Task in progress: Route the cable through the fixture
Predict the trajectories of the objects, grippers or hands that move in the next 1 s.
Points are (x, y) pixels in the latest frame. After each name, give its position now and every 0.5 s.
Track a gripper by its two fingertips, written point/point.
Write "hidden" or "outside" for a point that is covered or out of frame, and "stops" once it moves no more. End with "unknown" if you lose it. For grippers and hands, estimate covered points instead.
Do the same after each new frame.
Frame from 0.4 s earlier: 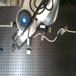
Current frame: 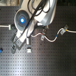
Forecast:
robot's right gripper: (31, 29)/(31, 29) (28, 28)/(28, 27) (26, 27)/(26, 26)

